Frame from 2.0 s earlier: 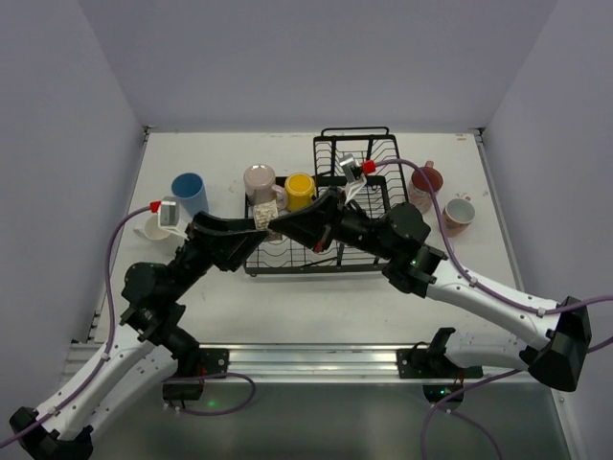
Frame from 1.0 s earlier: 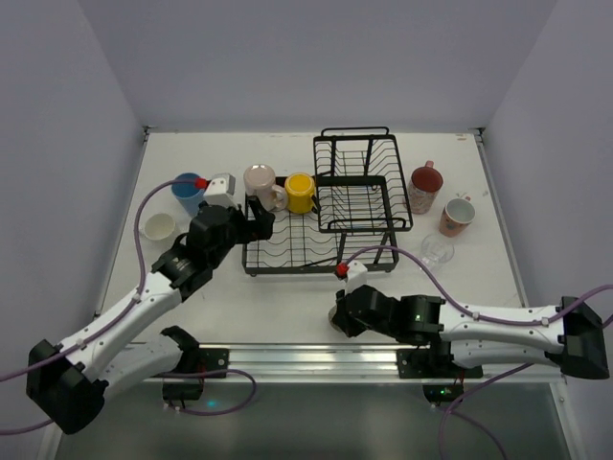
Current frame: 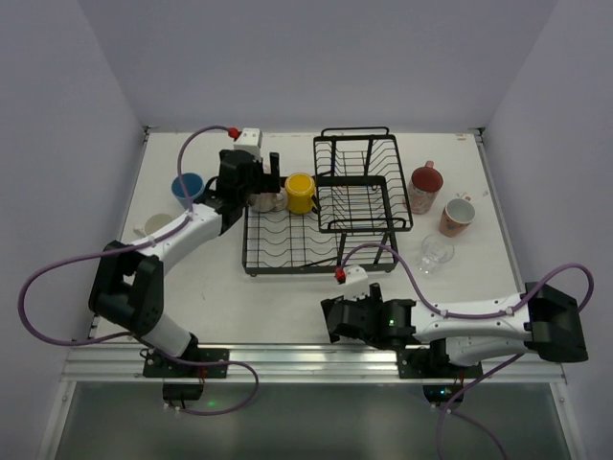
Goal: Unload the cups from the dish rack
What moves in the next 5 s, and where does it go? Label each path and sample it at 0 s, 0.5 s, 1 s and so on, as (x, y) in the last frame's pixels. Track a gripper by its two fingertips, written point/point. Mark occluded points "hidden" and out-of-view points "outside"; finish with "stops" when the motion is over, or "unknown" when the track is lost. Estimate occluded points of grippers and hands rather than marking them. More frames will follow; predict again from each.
glossy pink mug: (263, 188) (263, 188) (263, 188) (262, 191) (251, 191) (255, 210) (263, 223) (284, 241) (329, 266) (385, 299) (398, 301)
robot's left gripper: (247, 170)/(279, 173) (246, 171)/(277, 174) (247, 175)/(278, 178) (245, 176)/(274, 178) (222, 173)/(253, 174) (235, 195)/(252, 210) (248, 203)/(252, 228) (249, 209)/(249, 234) (219, 197)/(240, 223) (220, 217)/(250, 229) (225, 227)/(255, 236)
robot's right gripper: (331, 324)/(363, 313) (326, 327)/(357, 314) (323, 329)/(354, 314) (309, 319)/(340, 303) (285, 287)/(308, 269) (291, 228)/(306, 218) (283, 234)/(285, 225) (271, 233)/(270, 232) (322, 263)/(323, 261) (378, 299)/(381, 299) (383, 299)/(386, 299)

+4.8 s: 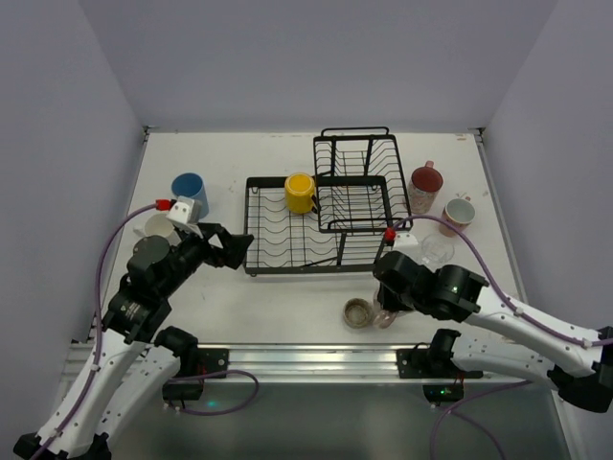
yellow mug with black handle: (301, 193) (301, 193) (301, 193) (301, 193) (301, 193) (301, 193) (297, 194) (278, 190) (250, 197) (247, 214) (245, 227)
robot's left gripper: (223, 226)/(253, 236) (235, 226)/(263, 233) (261, 225)/(289, 228) (279, 191)/(307, 196) (286, 173)/(315, 178) (289, 174)/(318, 180) (286, 181)/(313, 186) (264, 182)/(291, 185) (232, 180)/(258, 183) (231, 194)/(244, 213) (234, 200)/(241, 221)
robot's right gripper: (380, 297)/(383, 296) (388, 300)/(391, 300) (374, 287)/(397, 290) (371, 281)/(400, 284) (365, 280)/(394, 281) (361, 280)/(389, 279) (357, 281)/(385, 279) (356, 266)/(380, 260) (320, 240)/(336, 229) (267, 224)/(276, 218) (251, 229)/(251, 229)

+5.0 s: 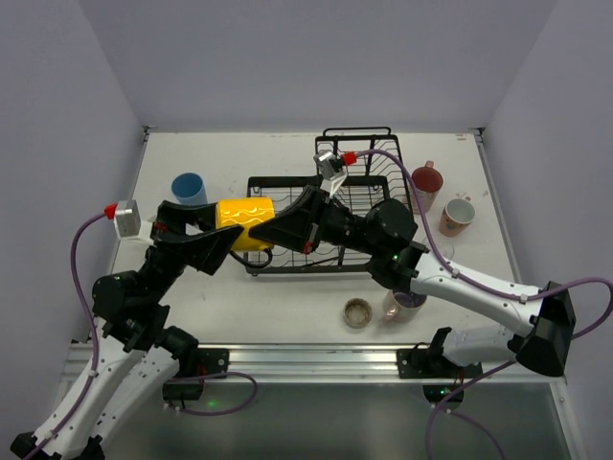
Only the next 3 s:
yellow mug with black handle: (245, 228) (233, 241) (219, 263) (214, 273) stops
robot's left gripper: (235, 201)/(240, 222) (150, 187)/(179, 199) (105, 221)/(144, 212) (81, 233)/(119, 220) (78, 235)/(116, 223) (88, 223)/(126, 221) (130, 210)/(168, 212)
robot's right gripper: (251, 231)/(250, 231) (223, 245)/(223, 244) (179, 273)/(180, 272) (208, 283)/(208, 282) (197, 290)/(210, 270) (224, 248)/(253, 215) (409, 218)/(434, 205)

